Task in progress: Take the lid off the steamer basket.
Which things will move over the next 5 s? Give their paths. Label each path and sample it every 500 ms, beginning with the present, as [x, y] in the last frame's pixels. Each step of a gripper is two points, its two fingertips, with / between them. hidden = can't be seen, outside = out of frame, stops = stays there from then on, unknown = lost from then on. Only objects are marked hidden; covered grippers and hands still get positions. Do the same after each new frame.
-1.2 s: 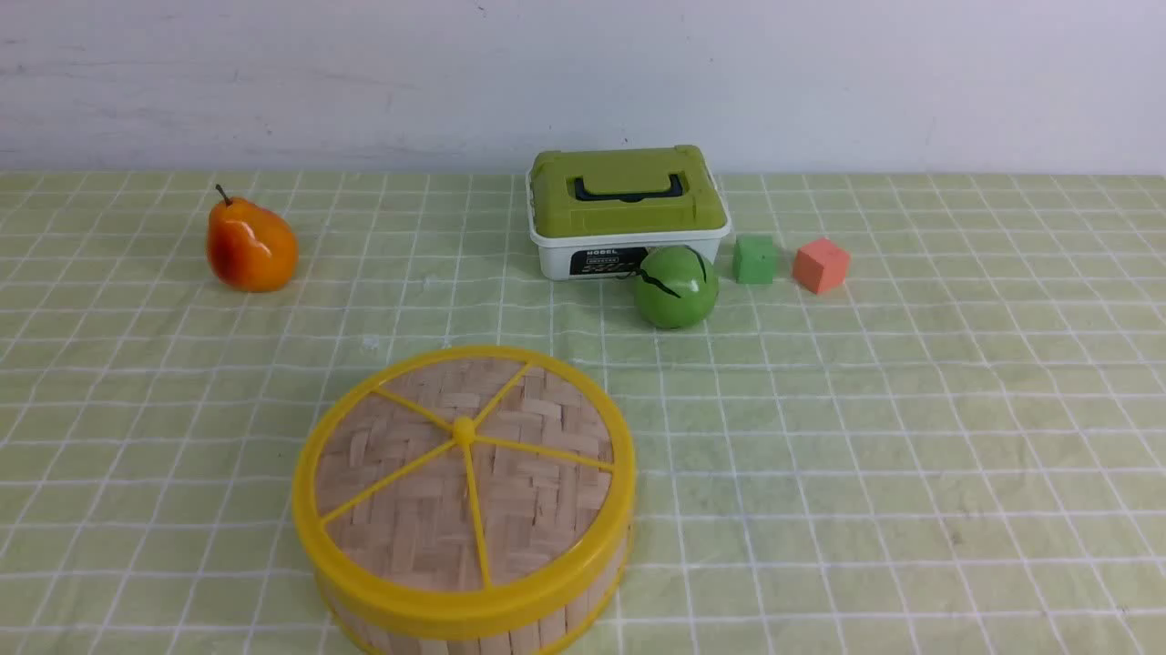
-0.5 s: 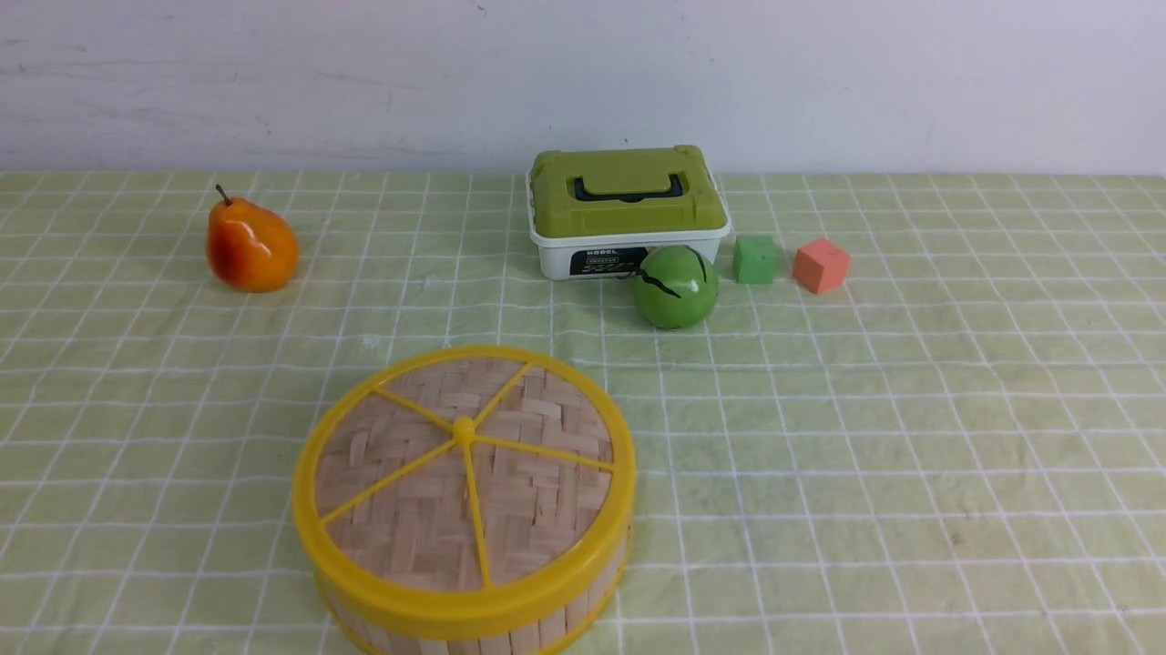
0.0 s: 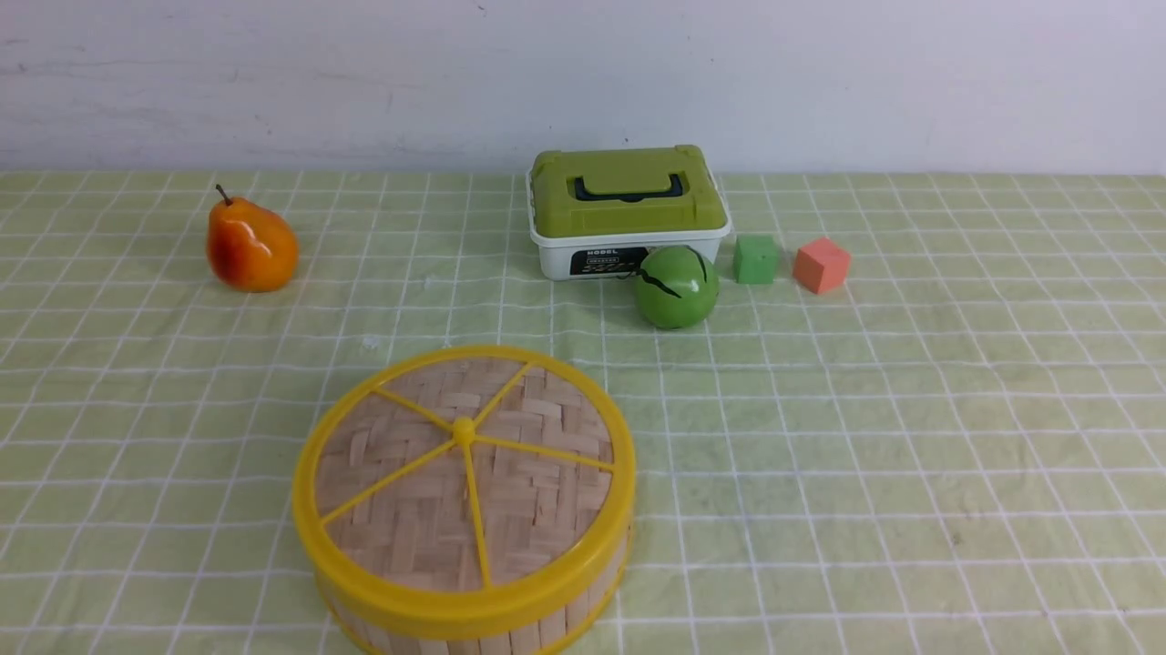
yellow-rimmed woven steamer lid: [465, 484] [465, 484] [465, 484] [465, 484] [465, 484] [465, 484] [465, 484] [465, 484] [465, 484] [478, 381] [730, 341]
robot's right gripper: outside outside outside outside outside [1110, 309]/[1113, 307] [653, 289]/[661, 282] [451, 430]/[499, 387] [436, 448]/[477, 414] [454, 391]/[466, 381] [737, 168]/[752, 160]

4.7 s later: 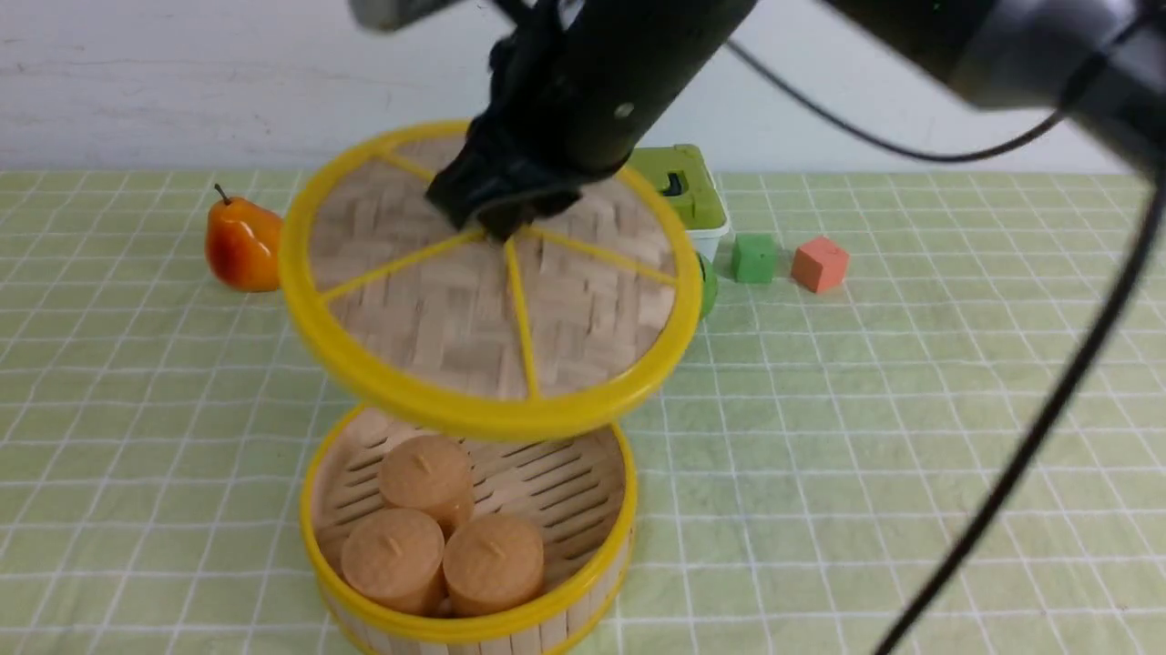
yellow-rimmed woven steamer lid: [492, 278] [889, 382] [842, 488] [842, 508] stops
robot's right gripper: [489, 226]/[503, 216] [869, 309]/[882, 303] [839, 443]/[853, 438] [835, 390]/[907, 368] outside outside outside outside outside outside outside

